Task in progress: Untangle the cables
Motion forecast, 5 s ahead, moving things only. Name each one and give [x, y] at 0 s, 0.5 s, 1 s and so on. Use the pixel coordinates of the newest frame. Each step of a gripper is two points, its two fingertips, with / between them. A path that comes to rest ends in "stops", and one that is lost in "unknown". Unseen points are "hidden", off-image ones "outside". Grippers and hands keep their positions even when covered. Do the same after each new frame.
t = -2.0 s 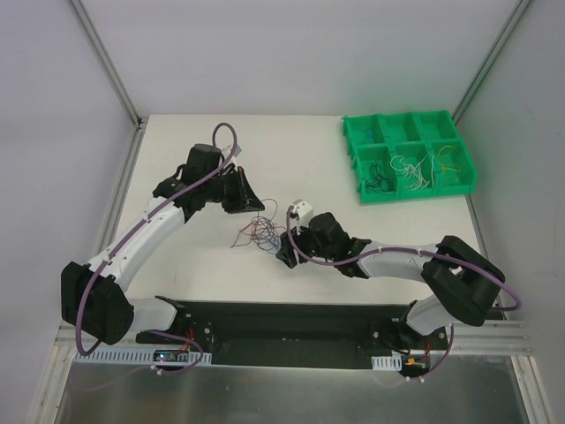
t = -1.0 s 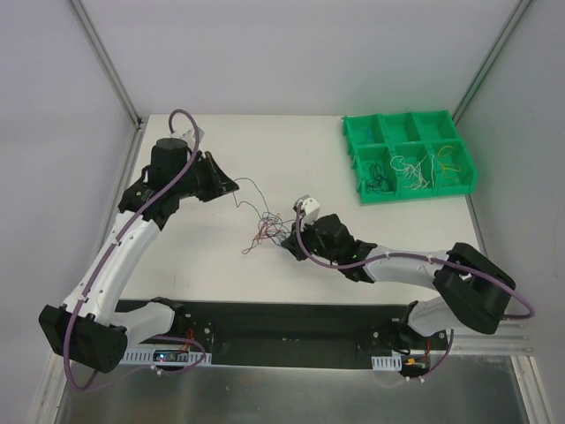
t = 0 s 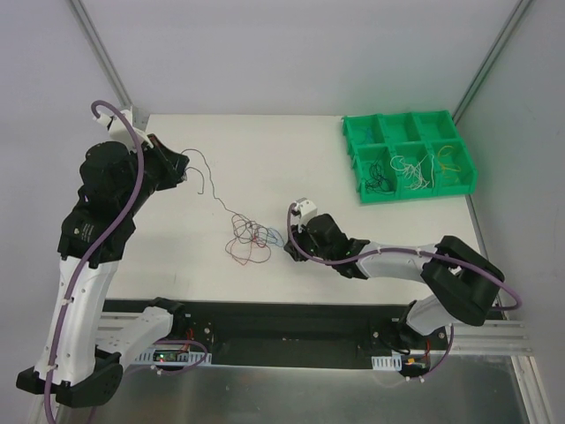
blue cable: [269, 237] [253, 230] [248, 233] [265, 228] [284, 216] [304, 199] [310, 174] [314, 144] [340, 131] [352, 157] [380, 83]
long dark purple cable: [226, 208] [225, 211] [224, 212] [222, 207] [232, 207] [249, 210] [267, 231] [267, 230] [277, 228] stops
orange-red cable: [250, 243] [240, 244] [240, 245] [250, 238] [265, 234] [283, 232] [299, 235] [298, 224] [312, 222] stops
short dark brown cable: [250, 238] [238, 242] [238, 242] [248, 238] [262, 236] [278, 235] [293, 238] [290, 230] [309, 223] stops
robot's left gripper: [185, 157]/[187, 157] [198, 163]/[199, 163] [200, 166]/[201, 166] [196, 166]/[198, 166] [106, 166]/[108, 165] [207, 175]/[209, 175] [242, 200]/[264, 195] [294, 195]/[311, 201] [272, 217]/[283, 214] [254, 198]/[274, 193] [259, 180]/[279, 182]
robot's right gripper: [285, 247]/[290, 244] [265, 231]/[276, 225] [248, 229]/[255, 223] [253, 234]/[253, 234] [331, 170]/[331, 170] [316, 168]/[316, 168] [307, 122]/[307, 122] [318, 88]/[318, 88] [360, 60]/[360, 60] [374, 83]/[374, 83] [398, 40]/[398, 40]

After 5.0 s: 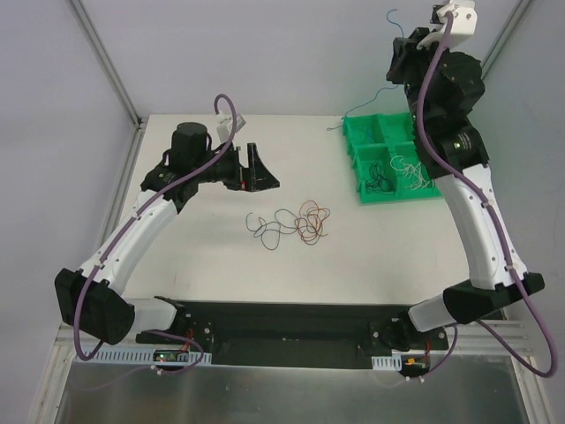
blue cable: [380, 83] [377, 101] [373, 119] [367, 134] [365, 135] [365, 135] hidden [365, 136] stops
long dark purple cable: [278, 228] [278, 228] [278, 228] [278, 228] [278, 228] [278, 228] [278, 228] [278, 228] [278, 228] [266, 215] [216, 182]
orange-red cable: [312, 222] [312, 222] [312, 222] [312, 222] [312, 222] [312, 222] [312, 222] [312, 222] [310, 223] [308, 223] [299, 201]
short dark brown cable: [309, 223] [309, 223] [309, 223] [309, 223] [309, 223] [309, 223] [309, 223] [309, 223] [308, 226] [307, 225] [299, 203]
robot's left gripper: [259, 180]/[279, 182] [258, 188]/[279, 191] [259, 191]/[280, 193] [259, 192]/[280, 194] [259, 193]/[280, 194] [258, 194]/[280, 195] [258, 196]/[279, 196] [256, 232]/[278, 230] [261, 227]/[263, 227] [222, 191]/[224, 191] [136, 144]/[138, 144]
robot's right gripper: [398, 39]/[398, 39] [406, 26]/[406, 26] [411, 33]/[411, 33] [380, 107]/[380, 107] [365, 125]/[365, 125] [359, 127]/[367, 130] [351, 134]/[369, 137] [301, 235]/[316, 234] [296, 229]/[308, 229] [300, 228]/[310, 227] [292, 204]/[301, 203]

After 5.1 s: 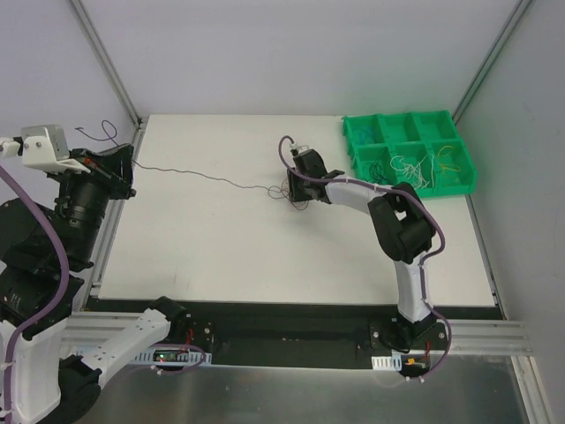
long dark purple cable: [199, 171] [192, 167] [245, 185] [246, 193] [243, 181] [238, 166] [242, 155] [247, 147] [249, 152] [251, 157] [257, 181]
orange-red cable: [297, 193] [300, 186] [299, 190] [297, 195] [280, 187] [255, 178] [272, 177] [286, 180] [287, 192] [289, 202] [265, 210]
short dark brown cable: [296, 195] [304, 188] [296, 190] [294, 194] [278, 186] [255, 177] [272, 172] [289, 172] [291, 187] [294, 201] [262, 208]
robot's left gripper: [129, 142]/[131, 142] [107, 137]/[109, 137] [213, 152]/[215, 152] [210, 156]/[211, 156] [210, 160]/[212, 160] [204, 167]/[206, 167] [203, 166]/[204, 166] [199, 164]/[201, 164] [207, 166]/[208, 166] stops
robot's right gripper: [292, 196]/[300, 195] [301, 176]/[317, 175] [292, 166]/[311, 165] [265, 212]/[278, 220] [271, 211]/[272, 212] [276, 138]/[276, 138] [269, 139]/[269, 139] [266, 107]/[266, 107] [278, 152]/[278, 152] [258, 110]/[258, 110] [265, 138]/[265, 138]

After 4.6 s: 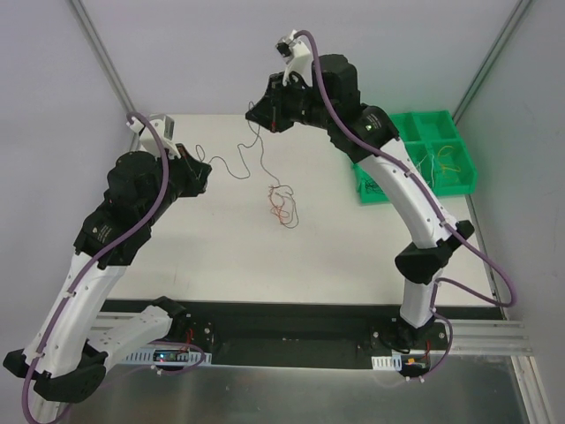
long dark purple cable: [248, 157] [261, 190] [266, 185] [267, 174] [268, 195] [274, 222] [291, 232] [305, 221] [337, 208] [348, 223] [338, 248]
orange-red cable: [282, 206] [259, 211] [269, 200] [307, 212] [274, 224] [226, 223] [255, 233] [258, 231] [239, 226] [231, 225] [230, 225]
short dark brown cable: [286, 205] [253, 210] [267, 207] [318, 217] [283, 221] [230, 217] [259, 225] [266, 218] [249, 212] [239, 212] [238, 212]
robot's left gripper: [208, 165]/[209, 165] [216, 172]/[217, 172] [230, 171]/[232, 171] [211, 161]/[213, 161] [196, 163]/[197, 163] [263, 220]/[265, 220] [250, 221]/[277, 223] [256, 223]/[276, 224] [225, 224]/[229, 223] [220, 204]/[246, 198] [237, 180]/[262, 180]
robot's right gripper: [248, 115]/[248, 115] [276, 167]/[276, 167] [290, 144]/[290, 144] [304, 161]/[304, 161] [279, 113]/[279, 113] [304, 217]/[304, 217] [323, 195]/[323, 195] [322, 196]/[322, 196] [368, 167]/[368, 167] [346, 174]/[346, 174] [350, 236]/[351, 236]

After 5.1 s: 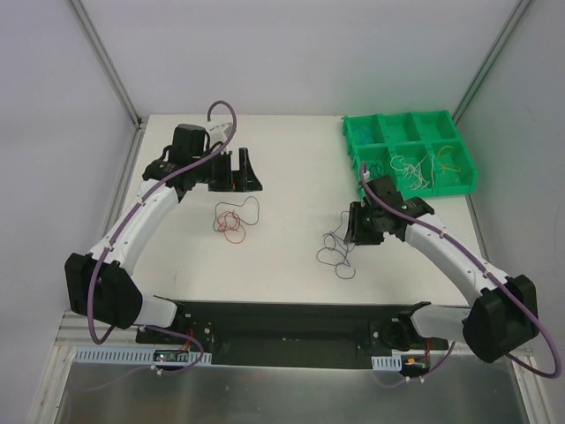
long dark purple cable: [338, 250] [340, 253] [347, 258] [351, 260] [351, 262] [349, 270] [347, 266] [346, 265] [346, 274] [348, 282] [353, 259]
robot's right gripper: [346, 242]/[355, 243] [333, 259]/[356, 261] [348, 238]/[375, 241] [335, 245]/[360, 244] [334, 257]/[356, 253] [339, 267]/[346, 266] [337, 239]/[343, 239] [325, 242]/[346, 244] [321, 274]/[345, 267] [338, 283]/[345, 279] [352, 238]/[352, 238]

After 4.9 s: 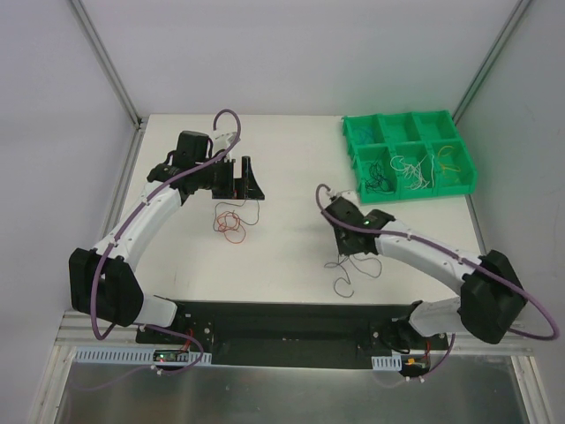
long dark purple cable: [350, 269] [366, 201] [376, 160] [373, 161] [370, 164] [372, 170] stops
orange-red cable: [230, 225] [230, 225] [230, 225] [230, 225] [230, 225] [230, 225] [230, 225] [230, 225] [240, 222] [255, 220] [263, 216]
robot's left gripper: [242, 196]/[264, 196] [243, 196]/[265, 196] [243, 196]/[265, 196] [244, 197]/[266, 197] [244, 197]/[266, 197] [244, 197]/[266, 197] [234, 195]/[259, 193] [214, 223]/[235, 208] [234, 222]/[235, 221] [263, 208]/[264, 207] [267, 204]/[268, 203]
robot's right gripper: [348, 248]/[348, 248] [386, 152]/[386, 152] [399, 124]/[399, 124] [385, 141]/[385, 141] [379, 153]/[379, 153] [376, 160]/[380, 163] [371, 162]/[394, 168] [315, 219]/[337, 219] [313, 220]/[334, 219] [274, 224]/[292, 216] [251, 227]/[266, 219]

